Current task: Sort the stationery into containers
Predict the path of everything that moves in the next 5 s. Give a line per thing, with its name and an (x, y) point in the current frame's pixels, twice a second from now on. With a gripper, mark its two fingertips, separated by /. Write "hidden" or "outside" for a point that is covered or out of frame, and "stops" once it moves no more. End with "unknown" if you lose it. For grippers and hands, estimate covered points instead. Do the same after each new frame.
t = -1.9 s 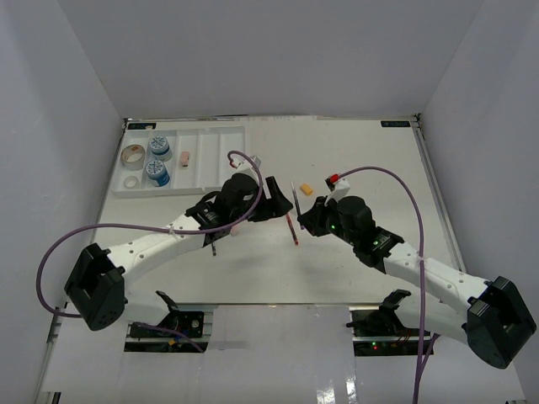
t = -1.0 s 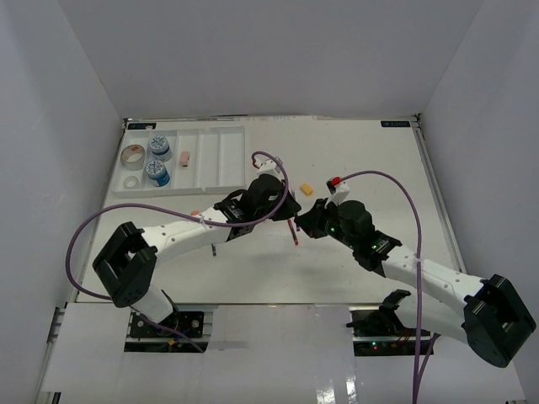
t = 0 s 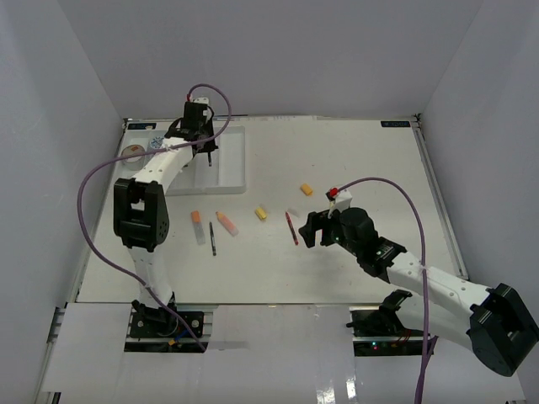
red pen: (291, 228) (291, 228) (291, 228) hidden hidden (280, 210) stops
robot's left gripper: (209, 146)/(210, 146) (203, 156)/(213, 155) (195, 147)/(216, 142) (181, 187)/(206, 180) (187, 198)/(211, 191) (197, 196)/(219, 190) (242, 201)/(260, 199) (266, 206)/(283, 205) (272, 209)/(287, 208) (277, 205)/(288, 205) (279, 205)/(288, 205)
robot's right gripper: (299, 229)/(322, 221) (303, 234)/(326, 224) (300, 230)/(324, 219) (291, 239)/(309, 230) (291, 236)/(295, 234) (288, 230)/(290, 229) (283, 219)/(285, 219) (279, 218)/(281, 217) stops

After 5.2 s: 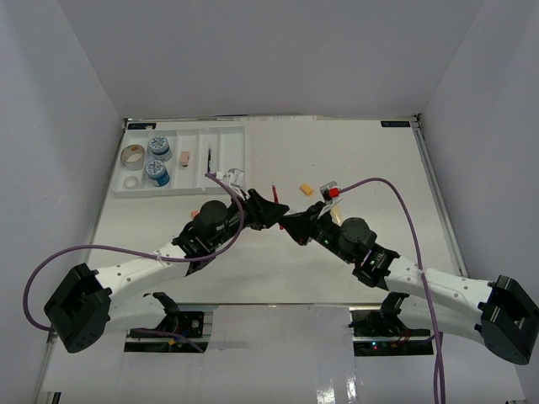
red pen: (277, 207) (262, 199) (248, 191) (234, 189) (226, 196) (225, 197) (225, 197) (226, 197) (235, 193) (244, 188) (248, 189)
clear pen cap: (293, 211) (293, 211) (293, 211) (293, 211) (293, 211) hidden hidden hidden hidden (263, 144) (250, 152)
robot's left gripper: (280, 206)/(288, 207) (285, 206)/(288, 206) (275, 207)/(277, 207) (240, 184)/(243, 184) (229, 201)/(231, 202) (228, 198)/(230, 199) (230, 198)/(232, 199) (234, 198)/(236, 199) (253, 178)/(254, 180) (256, 185)/(257, 187) (259, 190)/(260, 191)
robot's right gripper: (278, 218)/(279, 217) (278, 218)/(279, 217) (276, 229)/(297, 218) (288, 211)/(311, 200) (287, 216)/(302, 204) (287, 216)/(298, 206) (290, 213)/(294, 209) (290, 208)/(292, 207) (285, 154)/(287, 152) (265, 144)/(268, 143) (247, 155)/(249, 153)

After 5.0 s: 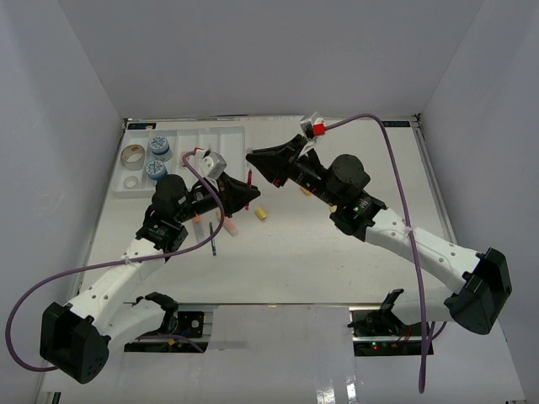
clear pen cap: (250, 152) (249, 152) (249, 152) (248, 154) (248, 155) (248, 157) (247, 162) (246, 167) (245, 170) stops
robot's right gripper: (248, 154)/(249, 152) (244, 157)/(246, 155) (246, 154)/(248, 152) (246, 155)/(248, 153) (246, 157)/(248, 155) (247, 158)/(249, 156) (245, 162)/(247, 160) (244, 169)/(246, 167) (244, 170)/(247, 166) (242, 178)/(253, 167) (256, 191)/(277, 166)

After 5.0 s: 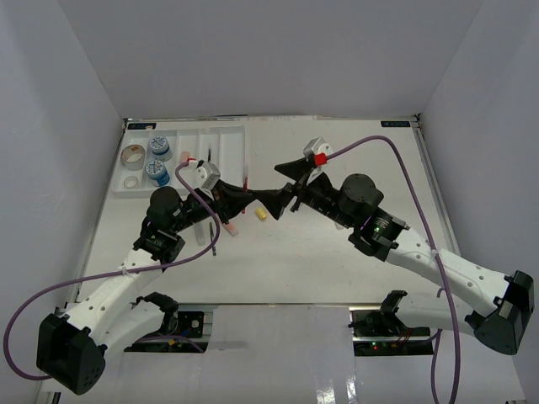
red pen: (244, 193) (249, 202) (251, 206) (252, 206) (252, 205) (252, 204) (251, 205) (251, 206) (250, 205) stops
clear pen cap: (246, 171) (253, 182) (255, 186) (256, 187) (255, 186) (254, 186) hidden hidden hidden hidden hidden
robot's left gripper: (255, 193)/(256, 195) (261, 204)/(262, 206) (263, 209)/(263, 211) (263, 209)/(264, 212) (263, 209)/(264, 212) (263, 207)/(263, 210) (262, 208)/(262, 210) (262, 209)/(262, 211) (261, 208)/(262, 210) (259, 205)/(260, 207) (259, 203)/(260, 205)
robot's right gripper: (253, 191)/(274, 167) (257, 181)/(269, 150) (250, 194)/(252, 168) (249, 194)/(248, 178) (248, 189)/(247, 185) stops

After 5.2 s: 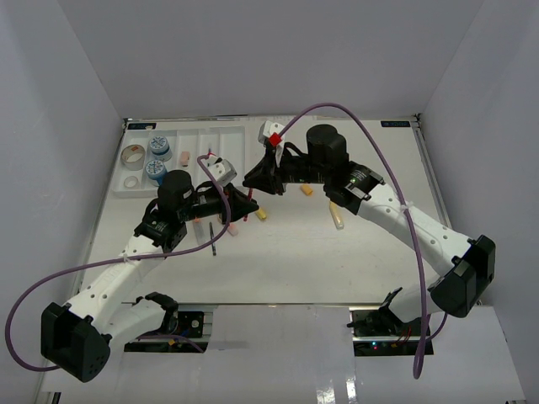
red pen: (248, 201) (248, 203) (248, 207) (248, 209) (248, 204) (248, 199) (249, 187) (236, 179) (220, 171) (204, 164) (212, 168)
clear pen cap: hidden hidden hidden hidden (251, 188) (250, 182) (251, 168) hidden hidden hidden (218, 157)
robot's left gripper: (258, 202)/(259, 204) (257, 204)/(258, 206) (258, 211)/(258, 213) (258, 213)/(259, 215) (258, 207)/(259, 209) (258, 201)/(259, 203) (258, 191)/(259, 193) (243, 187)/(245, 187) (205, 171)/(207, 171) (205, 166)/(207, 166) (204, 167)/(210, 166)
robot's right gripper: (243, 186)/(244, 183) (243, 188)/(244, 185) (245, 192)/(245, 189) (245, 195)/(245, 191) (246, 203)/(250, 191) (256, 211)/(264, 189) (272, 216)/(283, 193) (288, 229)/(301, 209) (290, 236)/(303, 216) stops

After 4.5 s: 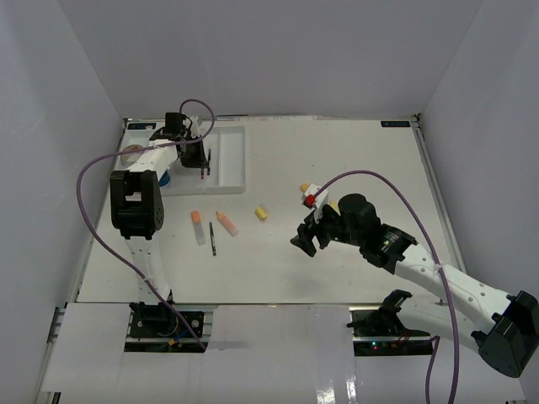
red pen: (202, 163) (213, 168) stops
robot's left gripper: (205, 166)/(207, 166) (204, 168)/(210, 167) (201, 155)/(210, 153) (213, 151)/(218, 150) (213, 153)/(216, 152) (214, 153)/(217, 152) (215, 152)/(218, 151) (215, 151)/(217, 151) (212, 139)/(214, 138) (247, 207)/(249, 207) (243, 217)/(252, 215)

